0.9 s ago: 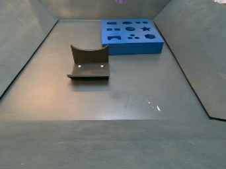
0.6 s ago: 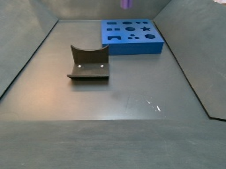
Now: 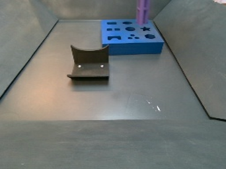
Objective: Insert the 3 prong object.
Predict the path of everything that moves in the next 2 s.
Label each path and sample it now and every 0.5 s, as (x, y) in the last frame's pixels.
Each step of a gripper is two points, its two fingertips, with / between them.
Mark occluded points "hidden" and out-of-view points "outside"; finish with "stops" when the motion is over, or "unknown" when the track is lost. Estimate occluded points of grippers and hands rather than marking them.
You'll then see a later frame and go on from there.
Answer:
purple three-prong peg: (143, 11) (151, 17) (144, 18) (138, 18) (133, 19)
robot gripper: outside outside (138, 2)/(155, 4) (133, 5)/(148, 7) (128, 8)/(141, 11)

